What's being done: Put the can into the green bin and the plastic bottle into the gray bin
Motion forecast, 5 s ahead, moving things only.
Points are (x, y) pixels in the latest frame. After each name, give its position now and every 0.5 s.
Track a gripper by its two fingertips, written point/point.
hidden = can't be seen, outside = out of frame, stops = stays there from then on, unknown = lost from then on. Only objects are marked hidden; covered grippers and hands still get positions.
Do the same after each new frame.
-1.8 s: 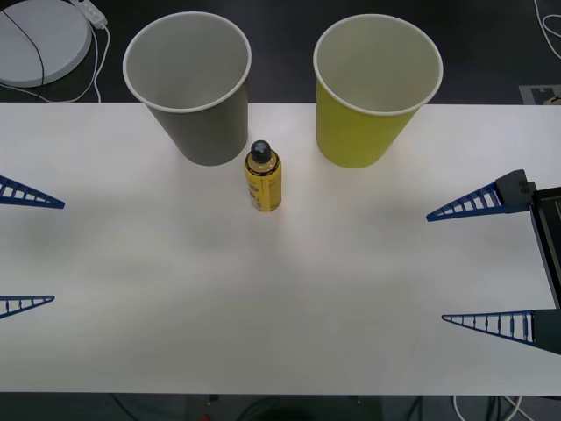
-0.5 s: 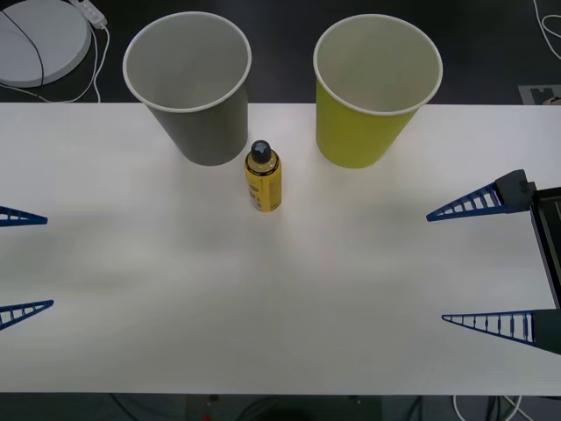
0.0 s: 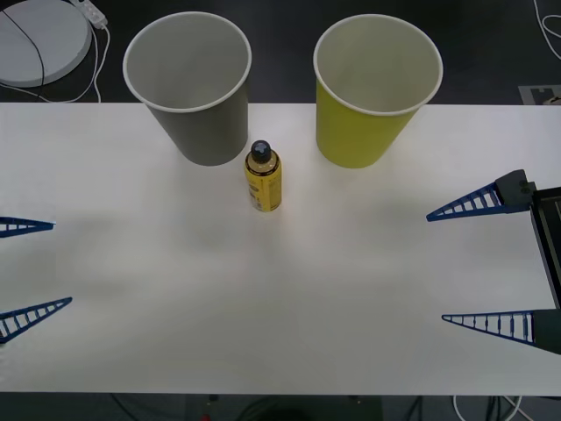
robot's left gripper: (69, 298)/(53, 229) (96, 286)/(72, 224) (122, 269)/(95, 212) (147, 256)/(116, 204) (168, 244)/(132, 199) (193, 239)/(158, 192) (216, 229)/(182, 184) (237, 219)/(203, 176) (248, 210)/(214, 167) (260, 204)/(227, 161) (272, 197)/(239, 155)

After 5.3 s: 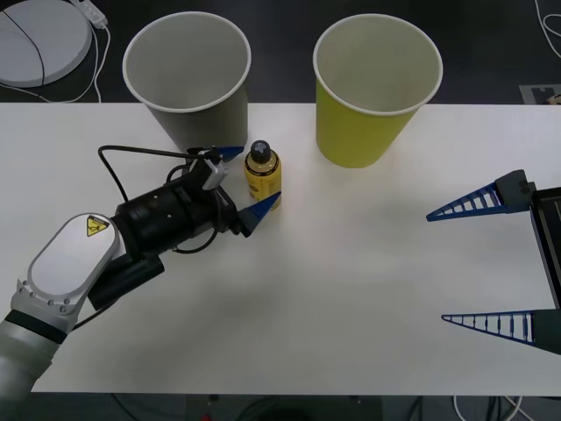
yellow-labeled plastic bottle: (263, 178) (263, 178) (263, 178) (263, 178) (263, 178) (261, 177) (258, 177) (253, 179) (246, 183) (233, 185) (222, 183)
robot's left gripper: (278, 195)/(245, 153) (285, 191)/(252, 149) (288, 187)/(254, 146) (293, 187)/(260, 145) (292, 183)/(264, 148) (283, 171)/(273, 159) (280, 171)/(271, 160) (273, 170)/(264, 159) (267, 175)/(258, 164) (255, 176)/(244, 165) (243, 172)/(232, 162)

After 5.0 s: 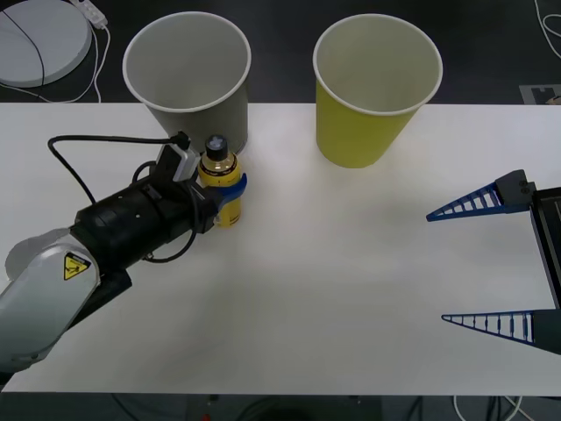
yellow-labeled plastic bottle: (222, 183) (204, 182) (176, 183) (150, 187) (122, 190) (110, 175) (101, 158) (92, 141) (77, 126) (78, 108) (84, 83)
robot's left gripper: (243, 172)/(232, 162) (227, 169)/(214, 160) (199, 167)/(184, 158) (174, 171)/(158, 163) (147, 175)/(130, 166) (132, 155)/(114, 146) (127, 147)/(109, 137) (124, 128)/(108, 118) (110, 118)/(96, 107) (109, 101)/(96, 90) (118, 84)/(106, 72)

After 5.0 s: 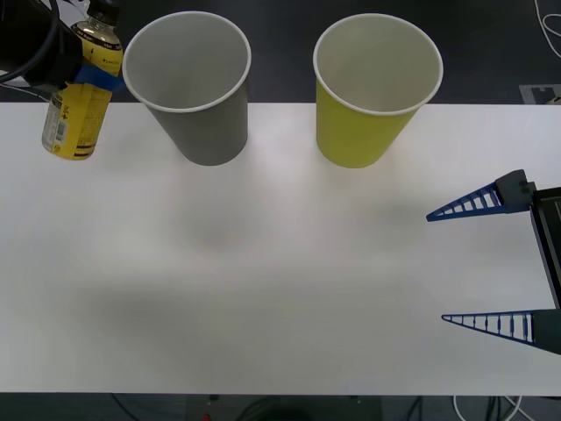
yellow-labeled plastic bottle: (84, 83) (100, 60) (118, 42) (141, 27) (163, 18) (183, 16) (196, 42) (197, 81) stops
robot's left gripper: (118, 84)/(106, 72) (134, 59)/(123, 46) (149, 42)/(137, 30) (176, 22)/(165, 11) (201, 7)/outside (214, 6)/outside (224, 18)/outside (226, 23)/outside (216, 25)/outside (193, 46)/outside (169, 68)/(133, 14)

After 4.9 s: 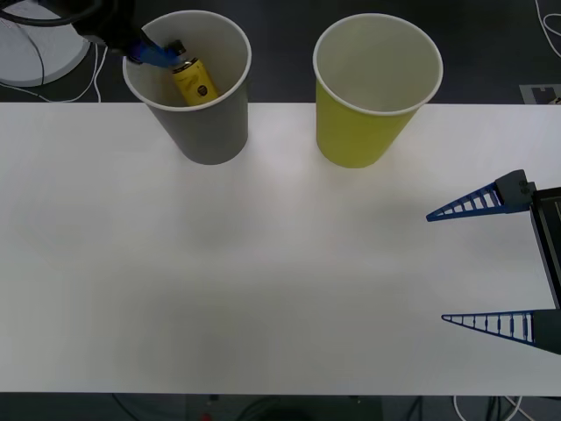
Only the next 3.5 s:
robot's left gripper: (175, 61)/(138, 8) (153, 86)/(119, 30) (146, 123)/(114, 67) (130, 169)/(109, 106) (112, 217)/(102, 146) (105, 258)/(105, 183) (89, 290)/(96, 209) (81, 295)/(90, 213)

